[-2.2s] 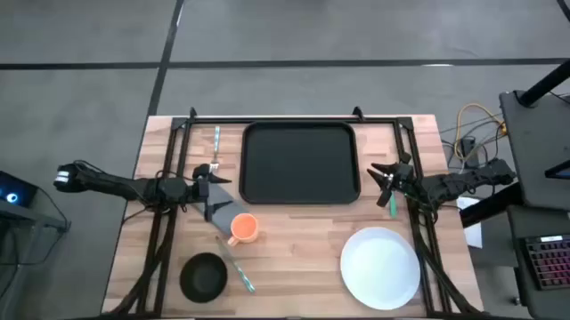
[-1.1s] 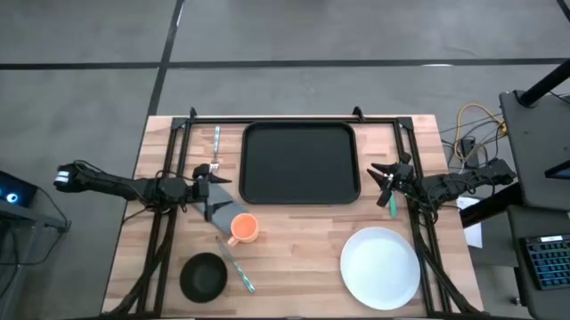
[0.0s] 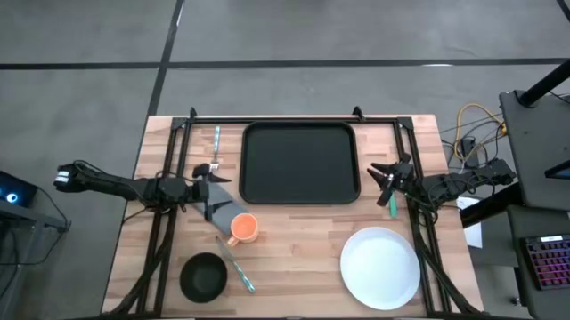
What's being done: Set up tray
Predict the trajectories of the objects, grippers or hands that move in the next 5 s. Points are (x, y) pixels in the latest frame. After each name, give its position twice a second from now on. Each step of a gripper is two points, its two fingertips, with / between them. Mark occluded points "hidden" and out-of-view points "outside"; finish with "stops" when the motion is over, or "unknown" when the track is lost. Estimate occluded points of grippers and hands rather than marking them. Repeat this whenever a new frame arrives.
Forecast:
orange mug: (244, 228) (244, 228) (244, 228) (244, 228) (244, 228) (244, 228) (244, 229) (243, 229) (244, 221) (249, 184) (253, 157)
robot's left gripper: (232, 183)/(233, 201) (232, 182)/(232, 199) (231, 182)/(234, 200) (230, 183)/(235, 193) (229, 175)/(234, 189) (224, 190)/(238, 199) (222, 220)/(241, 225) (225, 226)/(241, 230) (231, 219)/(232, 219) (234, 177)/(234, 177) (238, 134)/(238, 134)

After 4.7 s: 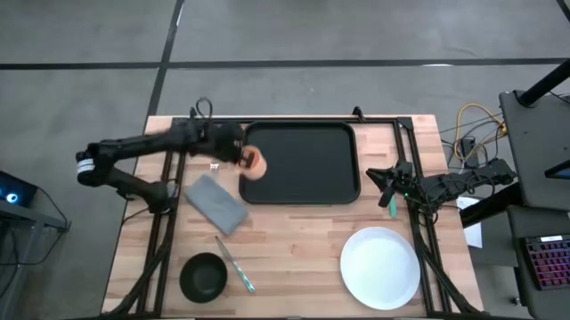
orange mug: (252, 163) (254, 153) (256, 144) (257, 134) stops
white plate: (380, 268) (380, 268) (380, 268) (380, 268) (380, 268) (380, 268) (380, 268) (379, 268) (347, 253) (302, 169) (297, 162)
robot's left gripper: (241, 155)/(241, 155) (247, 128)/(247, 128) (250, 123)/(250, 123) (247, 120)/(249, 121) (249, 129)/(251, 132) (242, 174)/(243, 177) (243, 194)/(244, 197) stops
robot's right gripper: (366, 172)/(367, 170) (365, 174)/(366, 172) (364, 176)/(365, 175) (364, 177)/(364, 176) (362, 208)/(362, 205) (369, 226)/(369, 220) (370, 233)/(370, 226) (373, 232)/(374, 230) (352, 214)/(352, 214) (324, 148)/(324, 148) (314, 143)/(314, 143)

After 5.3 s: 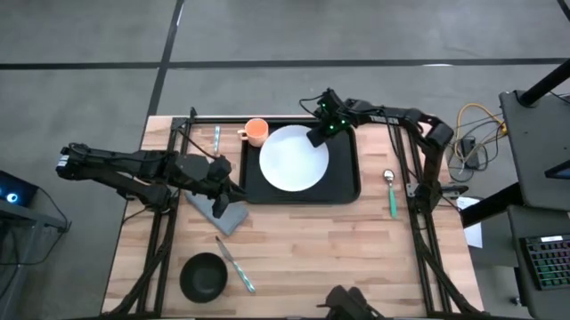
black bowl: (203, 277) (203, 277) (203, 277) (203, 277) (203, 281) (203, 285) (267, 172) (276, 164) (286, 157) (291, 152) (289, 152)
robot's left gripper: (246, 194)/(247, 197) (245, 197)/(245, 200) (209, 230)/(206, 240) (208, 246)/(207, 257) (212, 252)/(212, 261) (209, 262)/(209, 263) (259, 155)/(259, 155) (283, 132)/(283, 132) (283, 140)/(283, 140) (278, 139)/(279, 140) (280, 126)/(284, 132)
robot's right gripper: (315, 139)/(315, 139) (315, 141)/(316, 141) (314, 137)/(318, 132) (319, 137)/(323, 130) (327, 137)/(331, 129) (334, 133)/(337, 124) (343, 133)/(347, 124) (345, 133)/(349, 125) (346, 135)/(350, 127) (345, 137)/(349, 129) (352, 138)/(357, 130)

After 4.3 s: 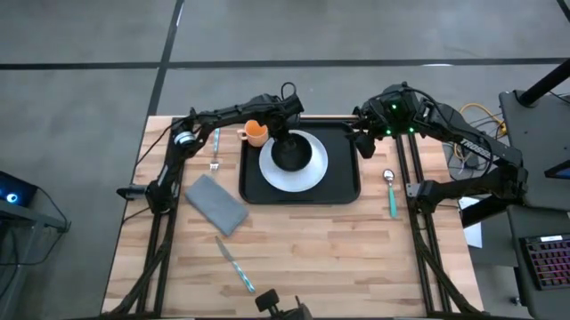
gray cloth napkin: (216, 204) (216, 204) (216, 204) (216, 204) (216, 204) (216, 204) (216, 204) (216, 204) (216, 205) (223, 205) (238, 200)
robot's left gripper: (281, 139)/(281, 139) (281, 130)/(283, 133) (274, 130)/(279, 135) (239, 191)/(244, 195) (229, 226)/(236, 231) (231, 230)/(238, 235) (226, 234)/(233, 238) (226, 229)/(232, 234) (227, 227)/(232, 232) (235, 229)/(235, 229) (239, 204)/(239, 204)
robot's right gripper: (345, 137)/(349, 129) (345, 136)/(349, 128) (353, 143)/(358, 135) (345, 149)/(350, 141) (344, 151)/(348, 143) (344, 151)/(348, 143) (344, 151)/(348, 143) (344, 151)/(348, 143) (344, 152)/(348, 144) (344, 152)/(347, 144) (329, 147)/(330, 137)

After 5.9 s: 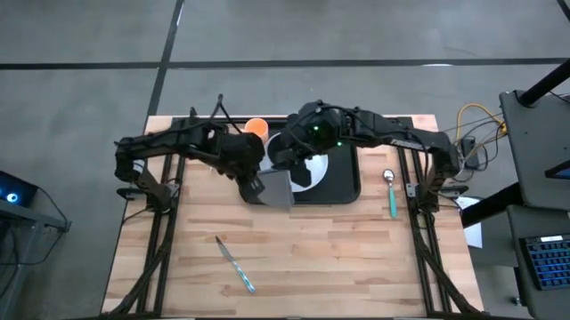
gray cloth napkin: (273, 187) (273, 180) (276, 182) (298, 179) (338, 180) (341, 169) (341, 163) (340, 155) stops
robot's left gripper: (255, 175)/(255, 175) (257, 172)/(257, 172) (257, 171)/(257, 171) (253, 167)/(254, 172) (252, 161)/(253, 168) stops
robot's right gripper: (274, 166)/(273, 152) (266, 178)/(266, 164) (267, 175)/(267, 170) (296, 163)/(296, 163) (333, 171)/(333, 171) (341, 153)/(341, 153) (336, 142)/(336, 142) (339, 135)/(341, 131) (341, 147)/(345, 141) (332, 165)/(335, 161) (329, 167)/(332, 163)

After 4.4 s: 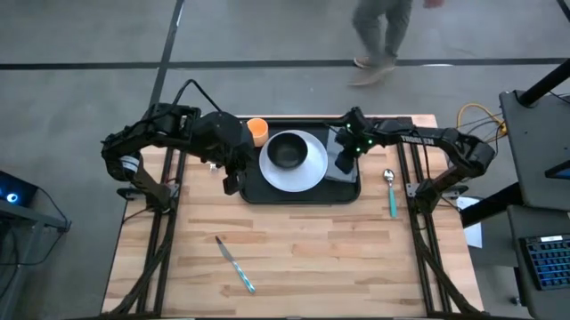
robot's left gripper: (253, 161)/(255, 168) (253, 161)/(255, 168) (254, 161)/(255, 168) (254, 161)/(255, 168) (236, 139)/(240, 143) (209, 153)/(217, 154) (205, 154)/(215, 155) (206, 148)/(216, 147) (210, 151)/(220, 152) (217, 152)/(219, 152) (217, 151)/(217, 151)
robot's right gripper: (334, 164)/(337, 159) (331, 167)/(334, 163) (329, 174)/(332, 170) (328, 184)/(331, 179) (336, 168)/(338, 162) (336, 157)/(339, 149) (335, 157)/(337, 148) (334, 158)/(336, 150) stops

